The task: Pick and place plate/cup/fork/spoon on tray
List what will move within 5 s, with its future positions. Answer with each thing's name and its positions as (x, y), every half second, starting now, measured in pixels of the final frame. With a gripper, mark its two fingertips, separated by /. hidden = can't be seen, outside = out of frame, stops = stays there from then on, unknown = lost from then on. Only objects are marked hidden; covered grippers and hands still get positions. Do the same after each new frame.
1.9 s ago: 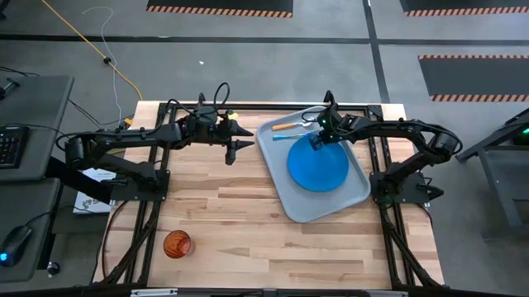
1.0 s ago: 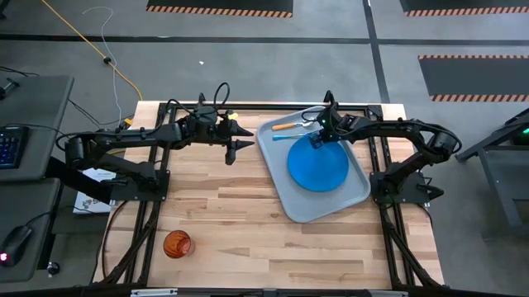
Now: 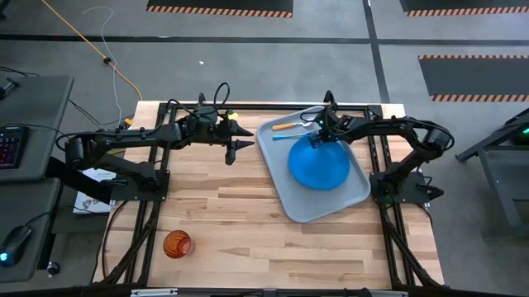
robot's left gripper: (253, 135)/(254, 142) (253, 135)/(254, 142) (253, 136)/(254, 143) (252, 141)/(252, 148) (252, 126)/(252, 132) (244, 131)/(242, 137) (234, 185)/(227, 199) (205, 221)/(198, 237) (194, 229)/(186, 246) (190, 227)/(184, 244) (186, 221)/(181, 237)
robot's right gripper: (322, 134)/(322, 134) (321, 132)/(321, 132) (330, 134)/(330, 134) (313, 125)/(313, 125) (317, 128)/(317, 128) (317, 128)/(317, 128) (317, 130)/(317, 130) (314, 137)/(314, 137) (314, 144)/(314, 144) stops

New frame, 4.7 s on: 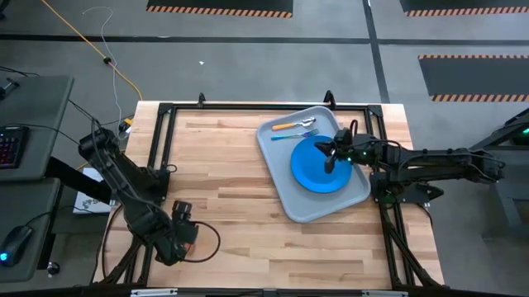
red translucent cup: (179, 244) (179, 244) (180, 243) (202, 230) (234, 210) (264, 191) (274, 179) (268, 181) stops
robot's left gripper: (188, 225)/(183, 242) (187, 222)/(181, 238) (184, 228)/(180, 237) (198, 223)/(198, 224) (240, 180)/(240, 180) (271, 176)/(271, 176) (270, 161)/(270, 161) (261, 167)/(261, 167) stops
robot's right gripper: (315, 145)/(315, 144) (315, 145)/(315, 145) (315, 145)/(315, 145) (316, 143)/(316, 143) (313, 142)/(313, 142) (317, 145)/(317, 145) (342, 158)/(342, 158) (354, 168)/(354, 168) (353, 168)/(353, 168) (347, 168)/(347, 168) (355, 158)/(355, 158)

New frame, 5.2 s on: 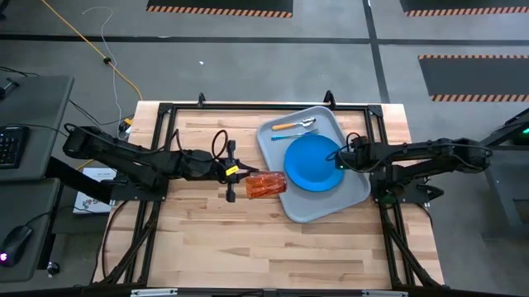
gray tray: (313, 163) (311, 164) (305, 164) (291, 165) (278, 166) (265, 167) stops
blue plate: (315, 163) (313, 163) (306, 164) (292, 165) (278, 166) (268, 167) stops
blue-handled fork: (294, 135) (293, 135) (288, 135) (277, 135) (267, 134) (260, 134) stops
orange-handled spoon: (294, 125) (293, 125) (289, 125) (280, 125) (270, 125) (264, 125) stops
red translucent cup: (266, 184) (266, 187) (265, 188) (265, 188) (264, 187) (264, 191) (285, 209) (287, 204) (287, 202) (289, 201) (291, 199)
robot's left gripper: (259, 171)/(259, 171) (258, 171)/(258, 172) (258, 175)/(258, 175) (258, 175)/(258, 175) (258, 173)/(258, 173) (258, 177)/(258, 177) (285, 195)/(285, 196) (288, 192)/(287, 193) (287, 192)/(287, 192) (290, 188)/(288, 194) (295, 185)/(292, 192)
robot's right gripper: (359, 155)/(359, 155) (359, 159)/(359, 159) (346, 164)/(346, 164) (325, 166)/(325, 166) (322, 170)/(322, 170) (314, 165)/(314, 165) (325, 144)/(325, 144) stops

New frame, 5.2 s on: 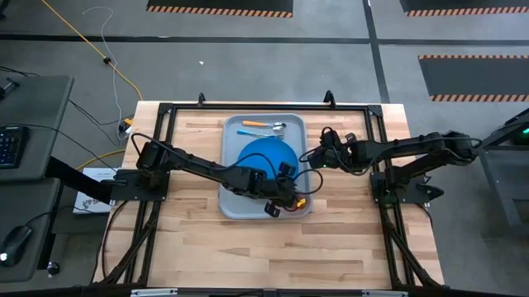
red translucent cup: (292, 199) (296, 195) (300, 191) stops
robot's left gripper: (296, 185)/(293, 193) (302, 185)/(299, 192) (304, 183)/(301, 191) (292, 169)/(290, 177) (240, 137)/(241, 144) (208, 142)/(209, 146) (199, 153)/(199, 155) (199, 148)/(199, 148) (204, 159)/(204, 159) stops
robot's right gripper: (323, 144)/(323, 144) (321, 143)/(321, 143) (321, 143)/(321, 143) (322, 143)/(322, 143) (322, 142)/(322, 142) (321, 143)/(321, 143) (321, 143)/(321, 143) (321, 145)/(321, 145) (321, 145)/(321, 145) (321, 148)/(321, 148) (322, 158)/(322, 158)

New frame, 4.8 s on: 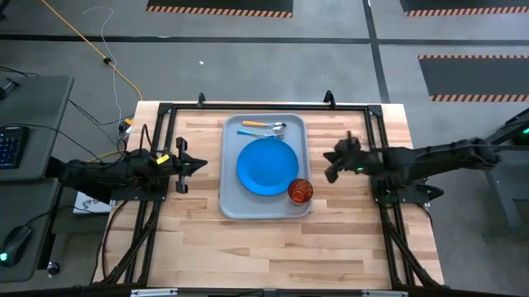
robot's right gripper: (324, 154)/(324, 154) (327, 164)/(327, 164) (335, 167)/(335, 167) (333, 172)/(333, 172) (332, 168)/(332, 168) (330, 178)/(330, 178) (331, 175)/(331, 175) stops

